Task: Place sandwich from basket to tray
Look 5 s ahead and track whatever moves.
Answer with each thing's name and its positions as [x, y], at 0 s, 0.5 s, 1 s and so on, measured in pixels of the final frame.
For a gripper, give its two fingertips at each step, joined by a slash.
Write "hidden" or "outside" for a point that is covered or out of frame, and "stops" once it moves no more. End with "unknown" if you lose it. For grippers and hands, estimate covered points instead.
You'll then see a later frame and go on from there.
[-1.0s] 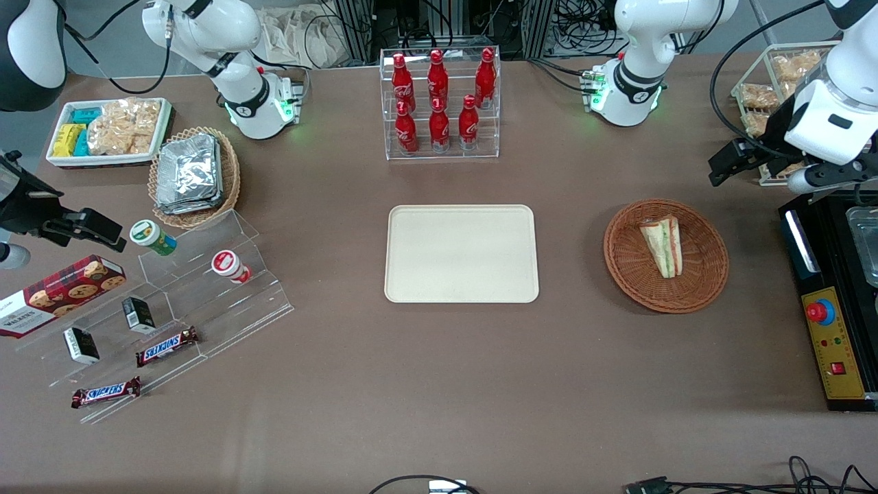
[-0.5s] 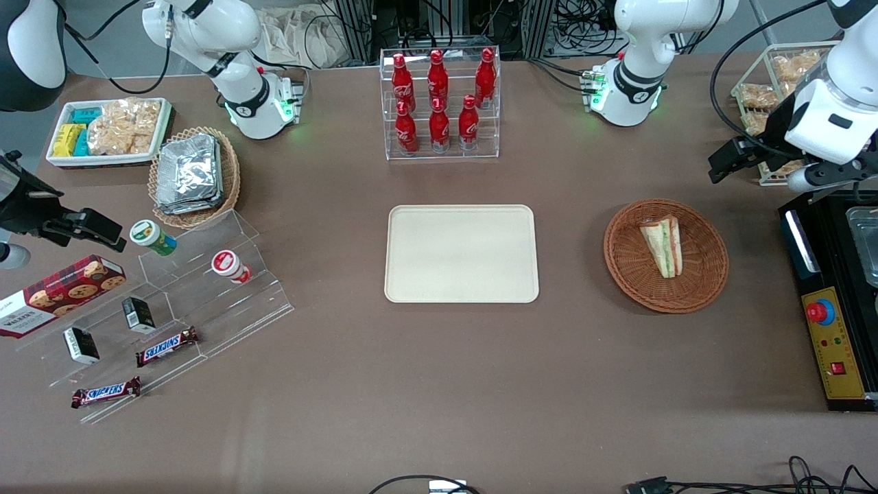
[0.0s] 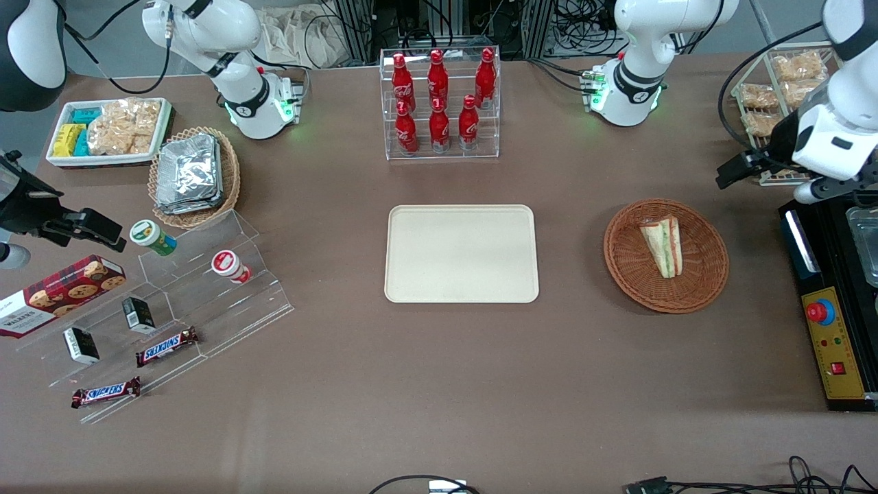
wedge sandwich: [664, 244] [664, 244] [664, 244] [665, 244] [679, 234] [694, 225] [764, 187] [671, 198] [560, 220] [539, 237] [527, 252]
gripper: [720, 185]/[767, 170] [684, 218]/[722, 205] [661, 245]/[694, 234] [652, 248]/[683, 237] [659, 246]/[672, 242] [686, 225]/[693, 223] [764, 180]/[775, 177] [677, 191]/[689, 190] [545, 205]/[555, 203] [510, 236]/[519, 235] [512, 253]/[520, 252]

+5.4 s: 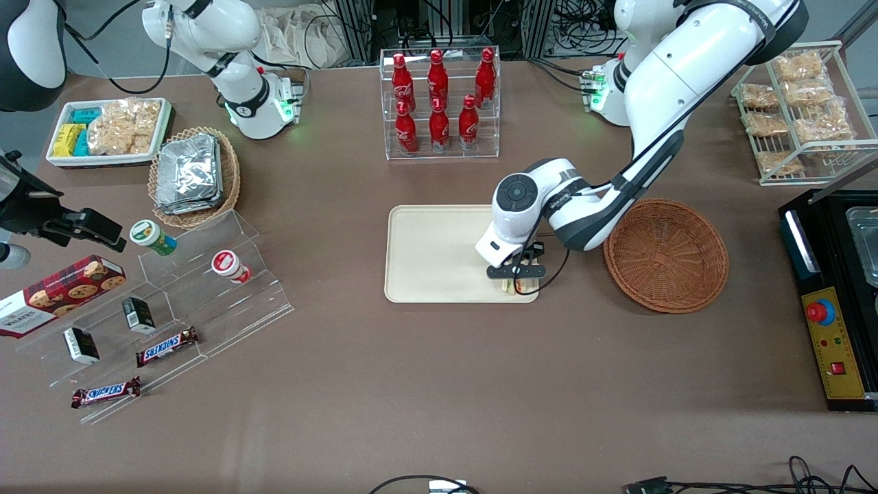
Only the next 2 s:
gripper: [510, 262]/[518, 262] [500, 263]/[530, 262] [514, 241]/[557, 233] [658, 221]/[707, 207] [702, 204]/[750, 189]

